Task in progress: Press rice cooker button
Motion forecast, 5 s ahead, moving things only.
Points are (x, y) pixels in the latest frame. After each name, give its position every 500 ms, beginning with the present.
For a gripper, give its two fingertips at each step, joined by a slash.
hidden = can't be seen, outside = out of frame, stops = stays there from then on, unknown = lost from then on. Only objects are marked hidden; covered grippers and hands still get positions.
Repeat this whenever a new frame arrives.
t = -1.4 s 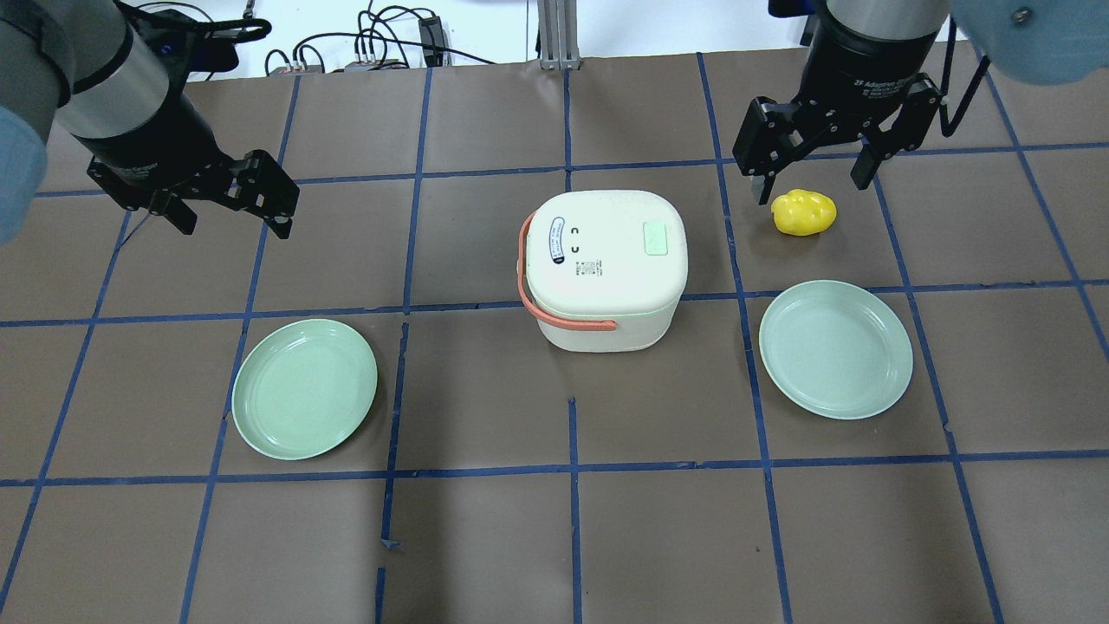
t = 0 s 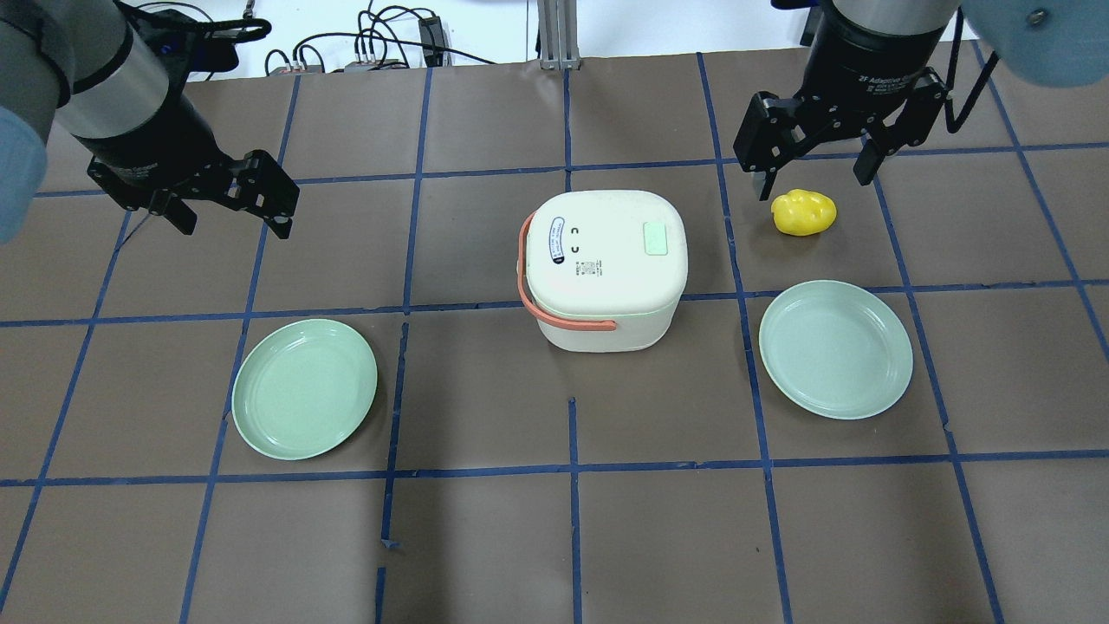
robot's right gripper: (762, 193)/(856, 180) (761, 190)/(855, 177) (699, 174)/(793, 173) (652, 176)/(721, 177) (657, 207)/(668, 208) (652, 220)/(658, 220) stops

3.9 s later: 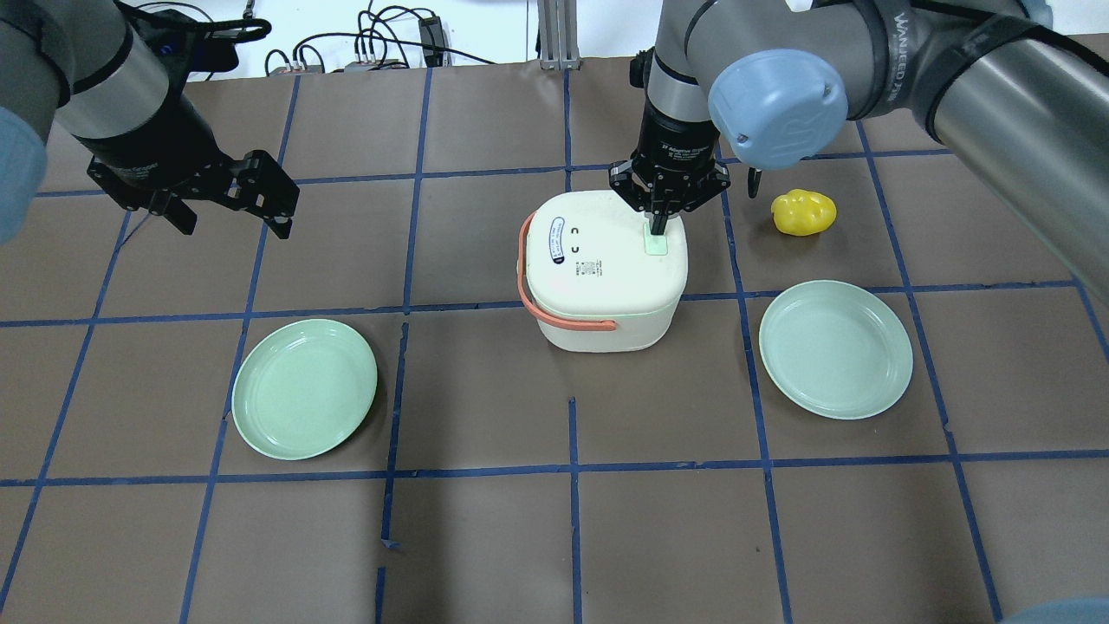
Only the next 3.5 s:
white rice cooker lid: (605, 251) (605, 249) (606, 246) (601, 242) (564, 222) (532, 205) stops
robot's right gripper: (654, 227)/(657, 227) (654, 229)/(657, 229) (654, 229)/(657, 229) (655, 211)/(665, 211) (692, 136)/(753, 134) (755, 123)/(851, 112) (758, 138)/(853, 127) (757, 140)/(851, 130)

